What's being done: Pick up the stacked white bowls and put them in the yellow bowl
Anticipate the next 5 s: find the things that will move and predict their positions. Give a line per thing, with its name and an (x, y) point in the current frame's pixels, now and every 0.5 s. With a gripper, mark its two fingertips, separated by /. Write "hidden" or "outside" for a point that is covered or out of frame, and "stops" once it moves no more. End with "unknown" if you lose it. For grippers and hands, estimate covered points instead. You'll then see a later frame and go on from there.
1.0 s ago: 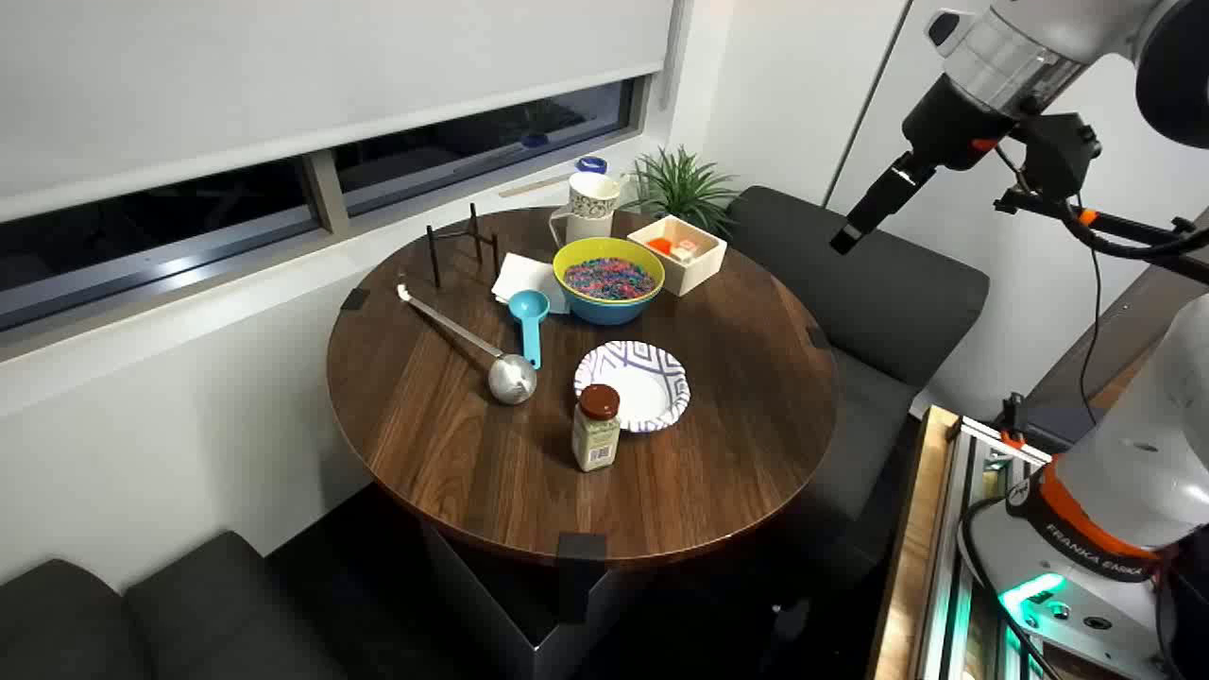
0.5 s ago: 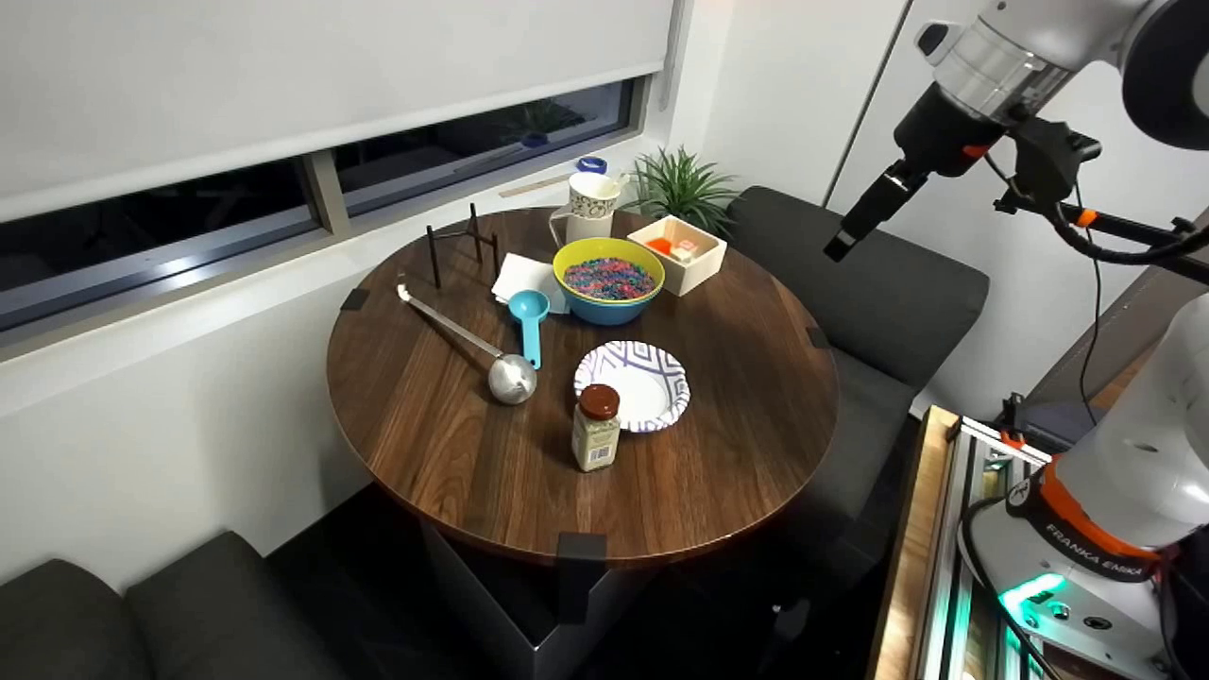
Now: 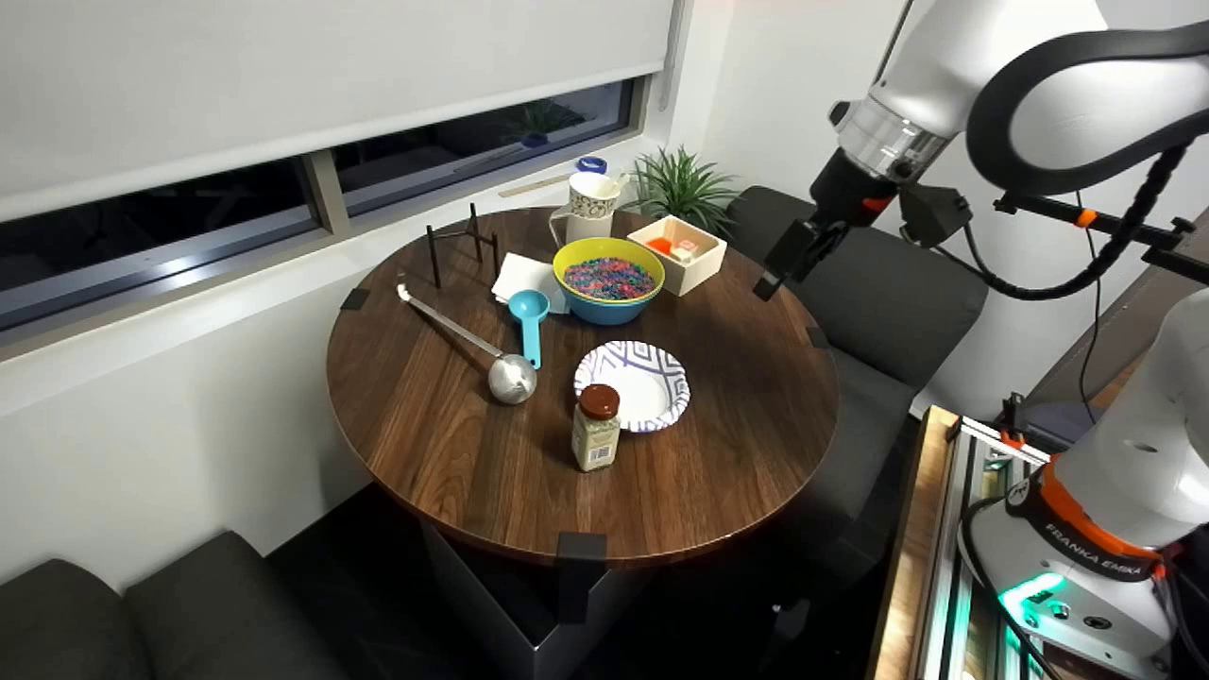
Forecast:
stacked white patterned paper bowls: (631, 387) (631, 387) (631, 387) (632, 387) (639, 381) (645, 330) (643, 276) (631, 263) (619, 251) (611, 253) (606, 265)
gripper: (793, 279)/(762, 297) (735, 341)/(704, 347) (707, 364)/(677, 364) (679, 381)/(659, 381) (663, 383)/(661, 383) (674, 340)/(672, 340) (667, 260)/(665, 259) (655, 235)/(653, 234) (647, 253)/(645, 252) (642, 261)/(633, 257) (671, 249)/(640, 245)

